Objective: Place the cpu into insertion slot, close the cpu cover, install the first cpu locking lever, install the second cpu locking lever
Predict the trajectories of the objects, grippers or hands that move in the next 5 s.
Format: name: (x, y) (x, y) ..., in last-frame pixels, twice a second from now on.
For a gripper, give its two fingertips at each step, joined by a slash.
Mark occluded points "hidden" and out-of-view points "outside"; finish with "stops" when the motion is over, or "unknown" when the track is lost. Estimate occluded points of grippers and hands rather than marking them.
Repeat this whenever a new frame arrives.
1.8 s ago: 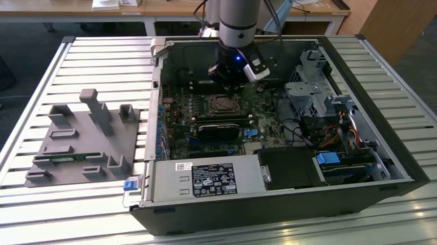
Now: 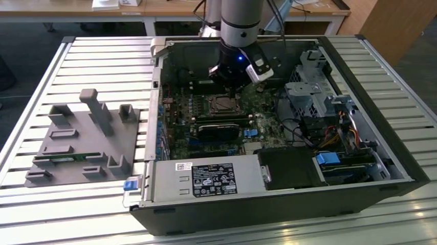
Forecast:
gripper: (231, 99)/(231, 99) (231, 96)/(231, 96) (232, 99)/(232, 99) (233, 102)/(232, 102) (233, 105)/(233, 105) (233, 108)/(233, 108) (234, 110)/(234, 110) (231, 112)/(231, 112) (226, 113)/(225, 113) (222, 114)/(221, 114) (221, 115)/(221, 115)

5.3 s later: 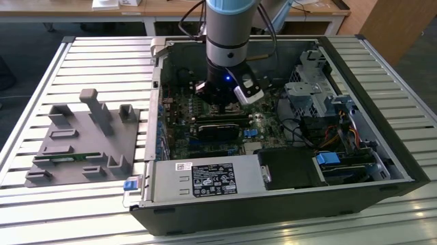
gripper: (221, 115)/(221, 115) (220, 115)/(219, 115) (218, 116)/(218, 116) (215, 116)/(215, 116) (213, 116)/(213, 116) (212, 117)/(212, 117) stops

